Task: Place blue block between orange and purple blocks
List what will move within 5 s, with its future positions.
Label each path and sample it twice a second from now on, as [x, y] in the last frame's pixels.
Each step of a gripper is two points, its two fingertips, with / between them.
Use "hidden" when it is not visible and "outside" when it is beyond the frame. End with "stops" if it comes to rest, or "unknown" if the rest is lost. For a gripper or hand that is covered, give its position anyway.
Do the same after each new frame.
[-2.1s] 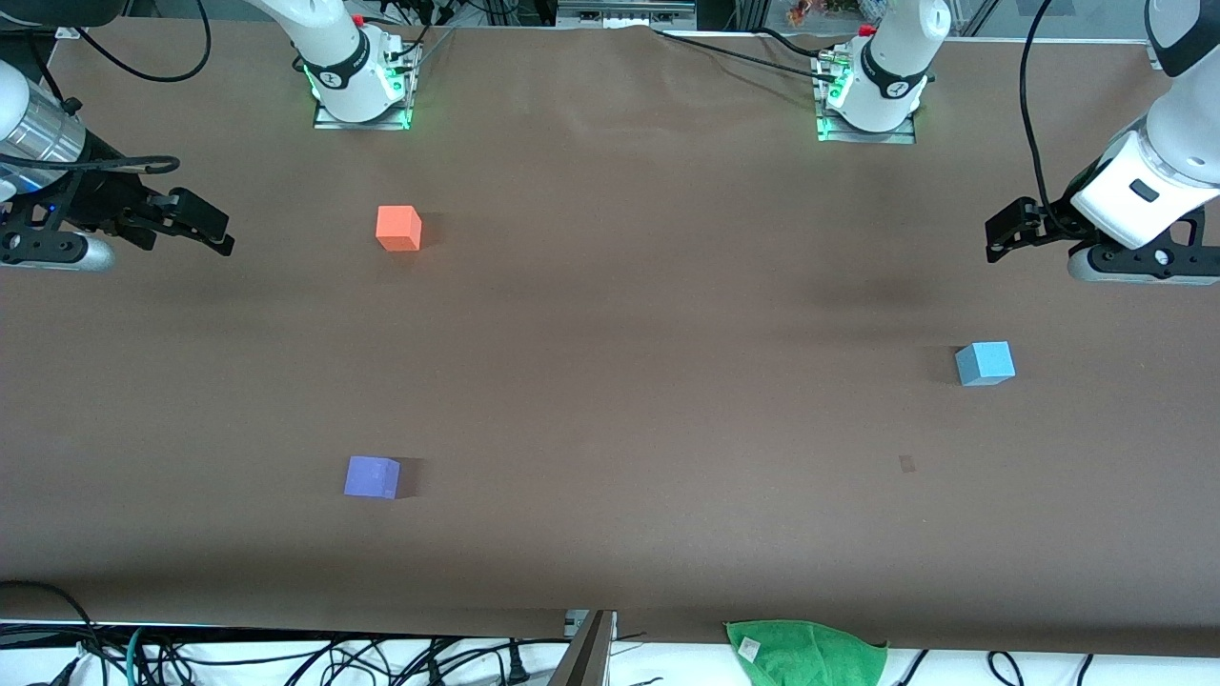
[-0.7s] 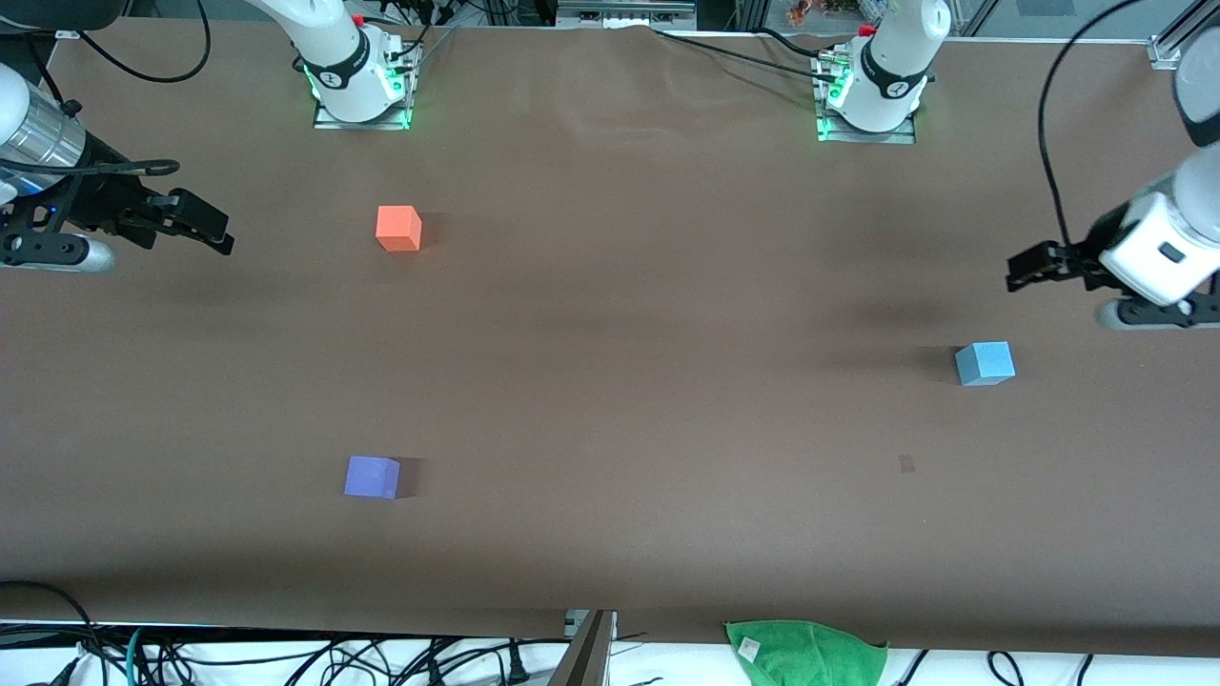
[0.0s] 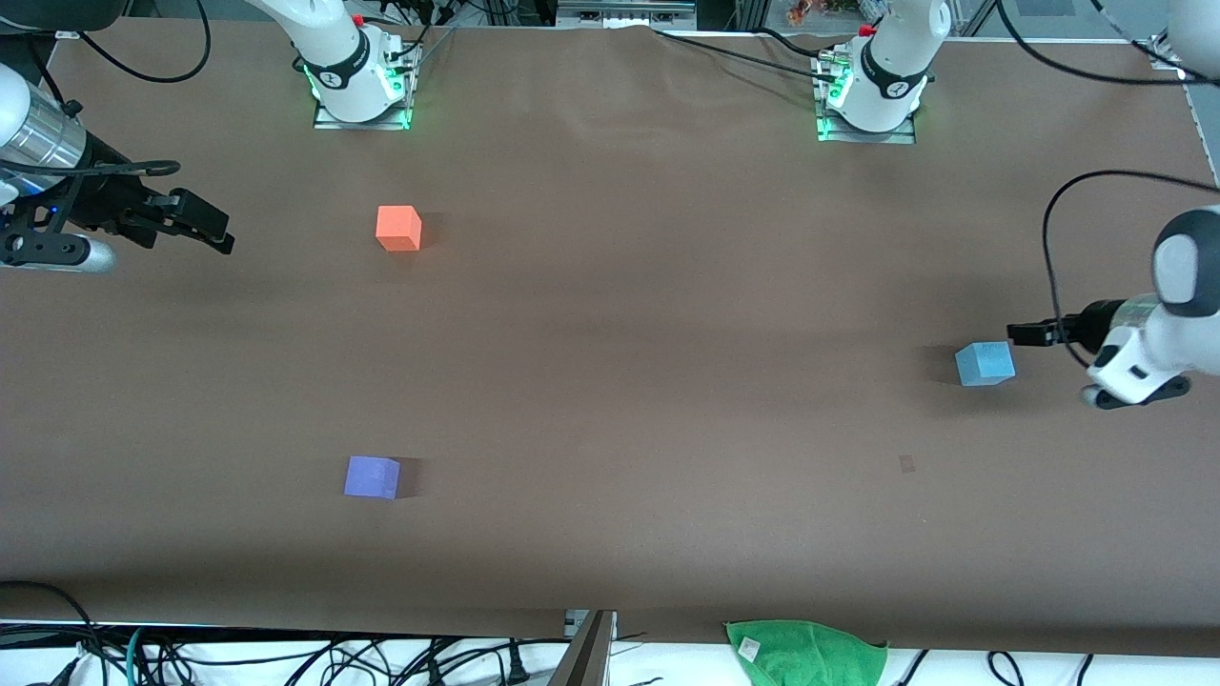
light blue block: [986, 362] [986, 362] [986, 362] [986, 362] [985, 360] [948, 348] [825, 326] [709, 307] hidden hidden hidden
robot's left gripper: [1013, 330]/[1067, 319] [991, 355]/[1042, 357] [969, 362]/[1017, 364] [960, 358]/[1007, 360] [971, 358]/[1001, 360] [947, 340]/[979, 344] [807, 318]/[842, 320] [673, 312]/[705, 315] [634, 328]/[664, 331] [626, 337]/[675, 340] [665, 338]/[720, 335]
robot's right gripper: [156, 242]/[228, 248] [156, 242]/[228, 247] [158, 242]/[229, 247] [158, 242]/[229, 247] [158, 242]/[229, 247] [158, 242]/[229, 247] [157, 242]/[229, 247] [155, 242]/[226, 248] [161, 252]/[232, 258] [165, 258]/[235, 264] [211, 284]/[277, 290]

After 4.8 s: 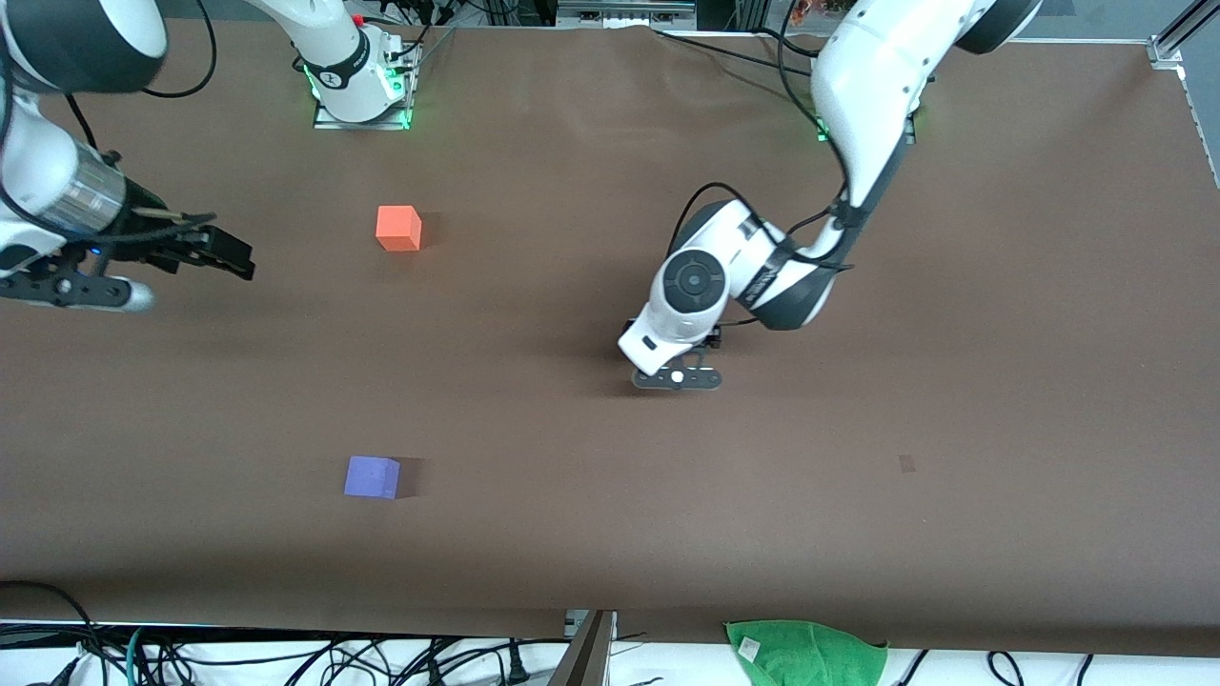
light blue block: hidden hidden [648, 337] [648, 337] [648, 337] [648, 337] [647, 339] [610, 349] [483, 366] [397, 362] [385, 351]
robot's left gripper: [642, 343]/[693, 344] [719, 338]/[776, 339] [837, 345]/[900, 349] [932, 319]/[1008, 317] [978, 223]/[1062, 229] [972, 231]/[1048, 230] [984, 223]/[1060, 221] stops
robot's right gripper: [179, 267]/[248, 273] [254, 306]/[316, 309] [413, 318]/[471, 326] [592, 334]/[643, 342] [628, 337]/[678, 340] [620, 344]/[670, 344] [622, 340]/[671, 339] [607, 362]/[638, 361] [477, 391]/[510, 388] [374, 368]/[405, 366] [361, 355]/[391, 355]

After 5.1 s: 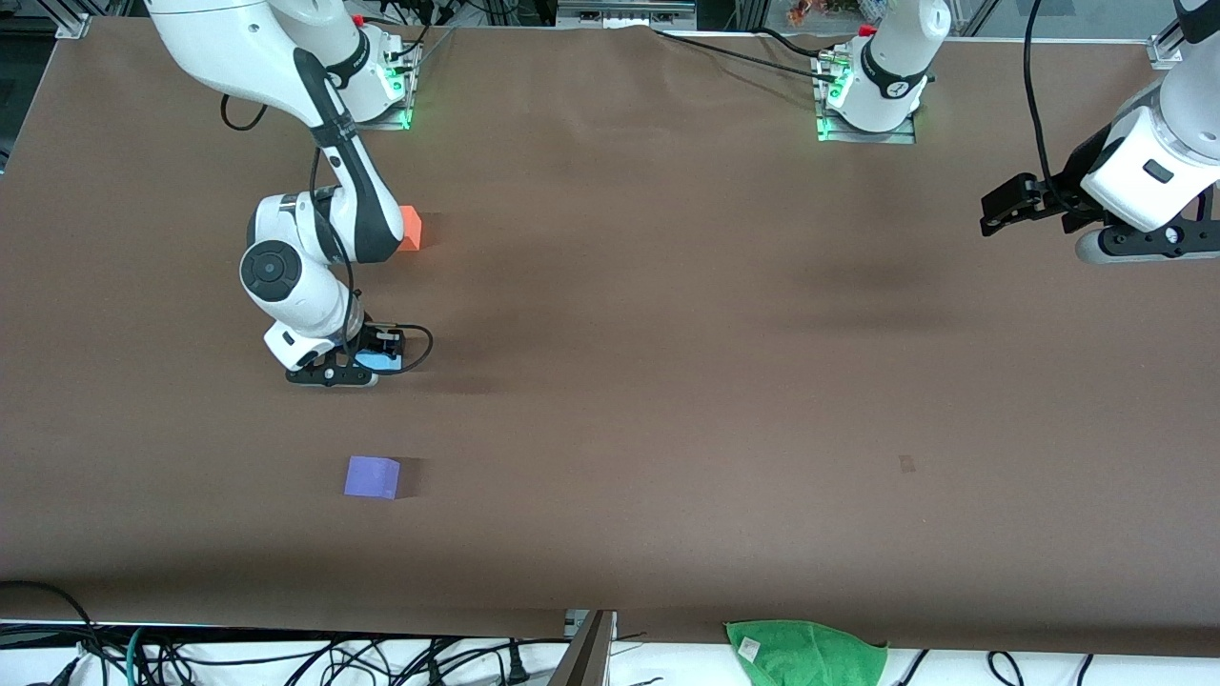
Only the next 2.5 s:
robot's right gripper: [360, 355]/[390, 356] [356, 356]/[395, 359] [336, 352]/[390, 356] [229, 290]/[292, 294] [171, 222]/[241, 222] [172, 234]/[245, 235]

